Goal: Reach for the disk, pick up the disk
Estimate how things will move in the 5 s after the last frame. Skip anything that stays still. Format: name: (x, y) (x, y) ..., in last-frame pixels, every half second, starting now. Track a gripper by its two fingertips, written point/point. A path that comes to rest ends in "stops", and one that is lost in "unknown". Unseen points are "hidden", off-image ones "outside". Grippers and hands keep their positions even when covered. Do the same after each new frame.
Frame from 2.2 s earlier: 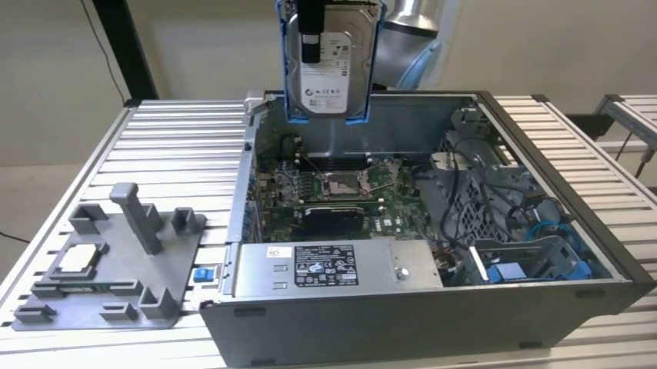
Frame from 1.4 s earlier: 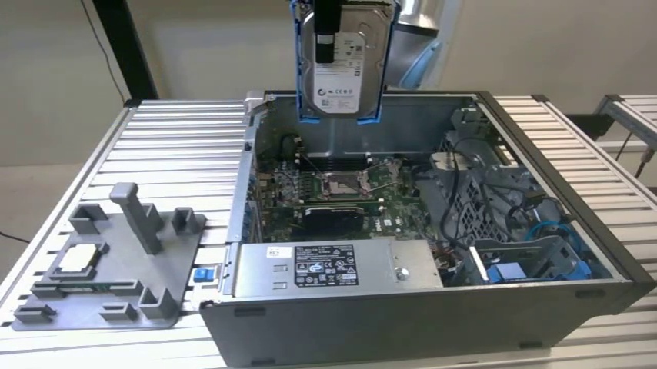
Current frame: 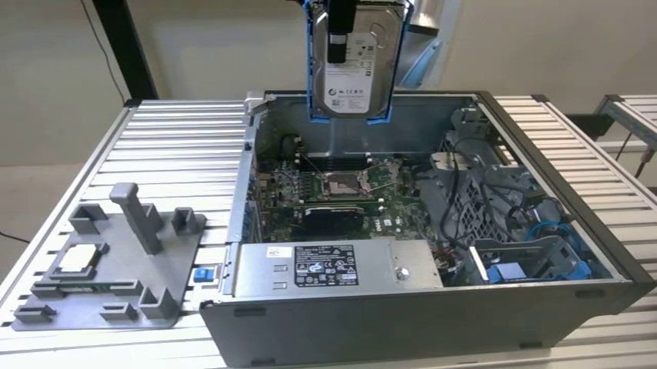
hard drive in blue caddy: (355, 60) (356, 62) (357, 64) (357, 65) (358, 67) (359, 70) (361, 74) (364, 79) (367, 84) (372, 89) (377, 95)
gripper: (334, 61)/(334, 61) (334, 61)/(334, 61) (334, 61)/(334, 61) (335, 63)/(335, 63) (336, 66)/(336, 66) (337, 70)/(337, 70) (339, 74)/(339, 74) (341, 79)/(341, 79) (343, 85)/(343, 85) (347, 90)/(347, 90) (351, 96)/(351, 96)

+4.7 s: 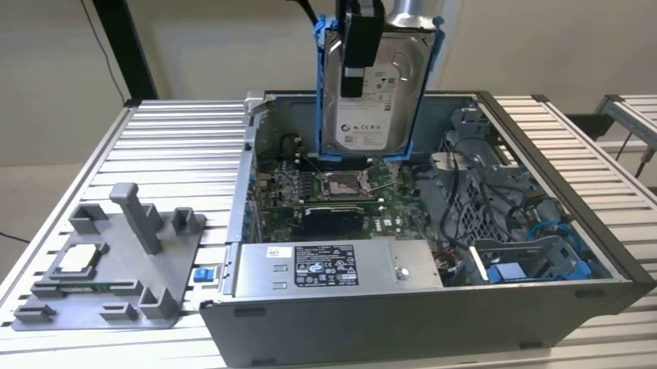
hard drive in blue caddy: (374, 91) (380, 97) (385, 102) (392, 108) (400, 114) (408, 119) (417, 124) (425, 130) (435, 137) (445, 143) (455, 149)
gripper: (348, 93)/(348, 93) (353, 99)/(353, 99) (358, 104)/(358, 104) (365, 110)/(365, 110) (372, 115)/(372, 115) (379, 121)/(379, 121) (387, 128)/(387, 128) (395, 135)/(395, 135) (404, 142)/(404, 142) (413, 150)/(413, 150) (422, 157)/(422, 157)

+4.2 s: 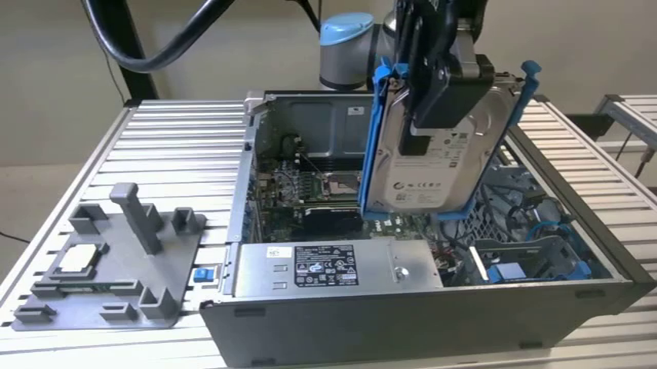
hard drive in blue caddy: (438, 139) (449, 146) (460, 152) (471, 158) (484, 163) (499, 164) (518, 163) (534, 162) (548, 161) (561, 159) (574, 156)
gripper: (408, 145)/(408, 145) (417, 153)/(417, 153) (426, 160)/(426, 160) (435, 167)/(435, 167) (448, 173)/(448, 173) (466, 173)/(466, 173) (482, 172)/(482, 172) (496, 170)/(496, 170) (510, 169)/(510, 169) (525, 168)/(525, 168) (540, 166)/(540, 166)

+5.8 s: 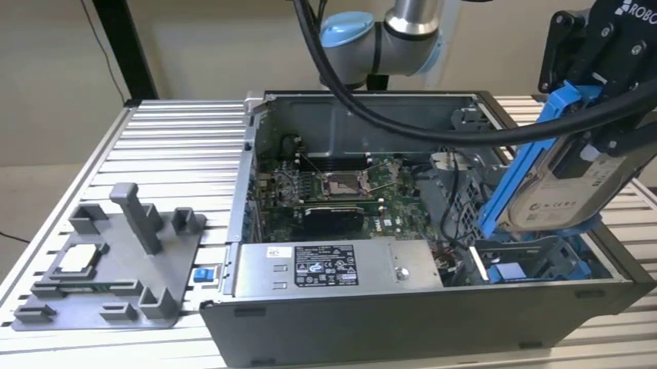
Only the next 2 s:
hard drive in blue caddy: (586, 152) (590, 149) (594, 147) (598, 144) (602, 142)
gripper: (555, 165)/(555, 165) (559, 163)/(559, 163) (562, 159)/(562, 159) (565, 155)/(565, 155) (571, 153)/(571, 153)

